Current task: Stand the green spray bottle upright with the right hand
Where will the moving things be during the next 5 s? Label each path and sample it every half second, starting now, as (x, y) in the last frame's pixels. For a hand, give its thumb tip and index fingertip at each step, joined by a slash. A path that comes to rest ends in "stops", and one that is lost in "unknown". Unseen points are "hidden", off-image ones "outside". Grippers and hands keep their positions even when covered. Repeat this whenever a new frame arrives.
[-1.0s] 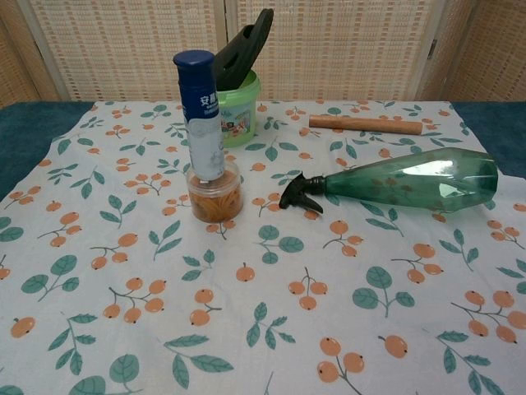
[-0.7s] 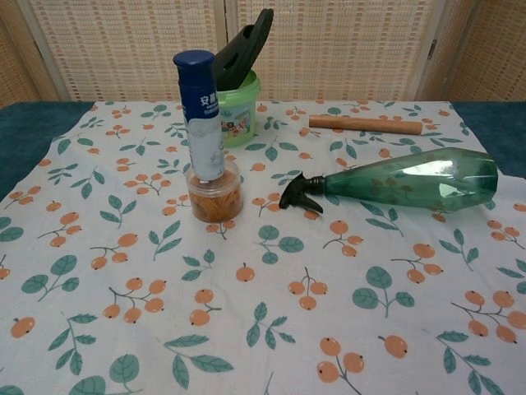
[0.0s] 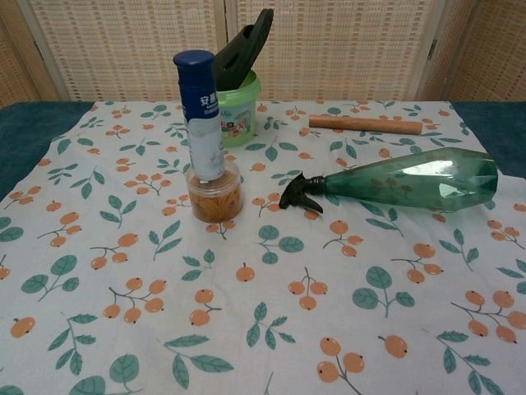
green spray bottle: (407, 182) (407, 182) (407, 182) (404, 179) (404, 179) (403, 179) (403, 179) (406, 179) (387, 155) (380, 126) (408, 123)
right robot hand: outside (413, 114)/(423, 77) (403, 174)/(376, 118) (383, 188)/(356, 125) (362, 197)/(337, 137) (353, 197)/(333, 142) (343, 198)/(337, 168) (340, 193)/(343, 165) (325, 153)/(333, 124) (326, 96)/(348, 76) (399, 57)/(421, 48)

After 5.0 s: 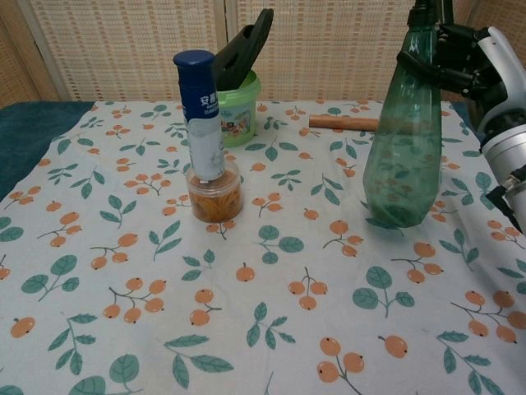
green spray bottle: (408, 123) (404, 146) (412, 156) (425, 159) (438, 160) (445, 162) stops
right robot hand: (399, 57)/(421, 48) (383, 93)/(399, 72) (390, 109)/(406, 79) (413, 121)/(427, 85) (428, 129)/(434, 65) (428, 158)/(438, 59) (432, 183)/(424, 87) (431, 199)/(416, 105) (446, 200)/(431, 103) (464, 207)/(445, 107) outside

